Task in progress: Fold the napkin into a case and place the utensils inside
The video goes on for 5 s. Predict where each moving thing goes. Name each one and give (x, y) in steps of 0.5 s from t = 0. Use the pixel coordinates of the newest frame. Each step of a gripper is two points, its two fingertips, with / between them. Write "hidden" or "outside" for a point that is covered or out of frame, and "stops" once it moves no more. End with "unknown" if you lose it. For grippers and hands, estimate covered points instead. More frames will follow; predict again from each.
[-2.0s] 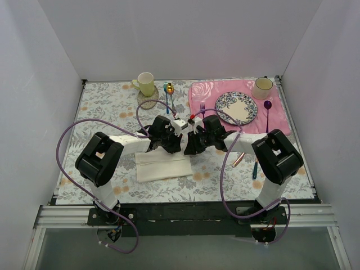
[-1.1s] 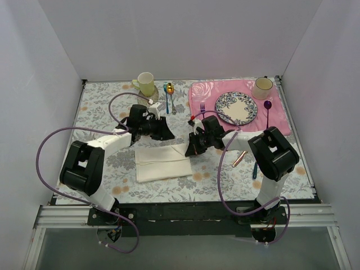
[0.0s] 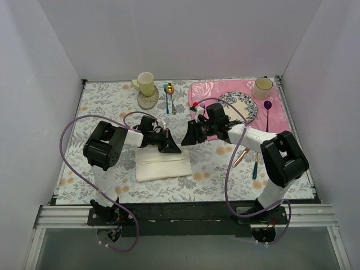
robot's left gripper: (180, 152)/(181, 152) (180, 152)/(181, 152) (171, 142)/(176, 143) (157, 173)/(159, 183) (157, 176)/(157, 177) (159, 169)/(159, 170) (155, 162)/(158, 172) (150, 182)/(150, 191) (150, 181)/(150, 182) (151, 170)/(151, 171) (148, 160)/(148, 160)
robot's right gripper: (181, 144)/(185, 143) (180, 152)/(182, 152) stops

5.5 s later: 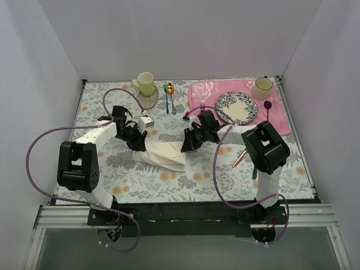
robot's left gripper: (145, 149)/(146, 150) (145, 152)/(149, 162) (141, 164)/(142, 177) (140, 170)/(140, 172) (148, 155)/(148, 156) (145, 150)/(147, 158) (159, 164)/(159, 173) (168, 170)/(167, 175) (169, 167)/(169, 169) (167, 157)/(167, 158) (168, 148)/(168, 149)

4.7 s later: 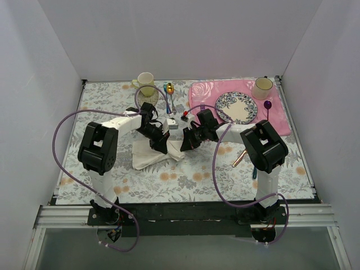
robot's left gripper: (167, 152)/(167, 153) (168, 147)/(168, 147) (167, 151)/(167, 152) (167, 152)/(167, 153) (167, 152)/(167, 153) (167, 153)/(167, 153) (150, 134)/(153, 137) (143, 145)/(148, 156) (142, 154)/(143, 155) (142, 145)/(142, 145) (142, 160)/(143, 161)
robot's right gripper: (181, 150)/(181, 150) (181, 150)/(181, 150) (182, 150)/(183, 150) (188, 148)/(195, 143) (179, 151)/(184, 140) (176, 152)/(177, 148) (180, 151)/(180, 151) stops

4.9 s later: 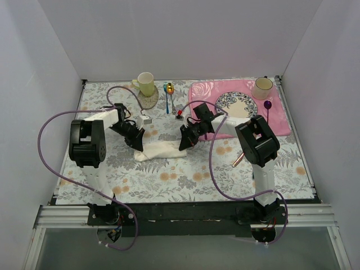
white cloth napkin: (160, 150) (162, 160) (161, 159) (163, 159) (163, 160) (163, 161) (163, 161) (162, 163) (162, 164) stops
robot's left gripper: (142, 151)/(143, 152) (145, 169)/(145, 169) (144, 142)/(149, 147) (165, 141)/(169, 148) (174, 145)/(177, 151) (179, 146)/(181, 151) (181, 149)/(181, 151) (180, 154)/(181, 155) (180, 157)/(180, 157) (179, 159)/(180, 159) (177, 162)/(178, 161)

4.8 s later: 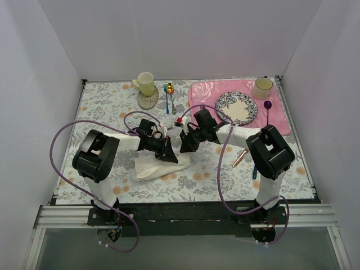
robot's left gripper: (178, 162)/(178, 162) (177, 163)/(177, 163) (176, 164)/(177, 163) (176, 164)/(177, 163) (175, 163)/(176, 163) (176, 160)/(177, 160) (177, 156)/(178, 156) (176, 159)/(176, 158) (177, 155)/(177, 154) (175, 154)/(177, 152) (168, 155)/(172, 152)

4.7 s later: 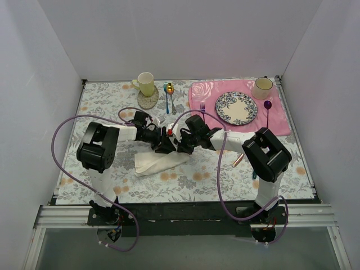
robot's left gripper: (173, 152)/(176, 150) (166, 157)/(170, 155) (166, 156)/(167, 156) (167, 152)/(168, 151) (167, 154)/(168, 154) (168, 155)/(168, 154) (168, 155)/(169, 155) (168, 154)/(169, 154) (167, 154)/(171, 152) (170, 155)/(171, 155) (171, 156)/(171, 155)
robot's right gripper: (178, 151)/(178, 151) (177, 151)/(177, 151) (177, 151)/(177, 151) (177, 150)/(177, 150) (178, 147)/(178, 147) (177, 153)/(180, 142) (179, 151)/(181, 146) (179, 147)/(179, 147) (179, 146)/(179, 146) (180, 146)/(184, 137) (177, 140)/(184, 122)

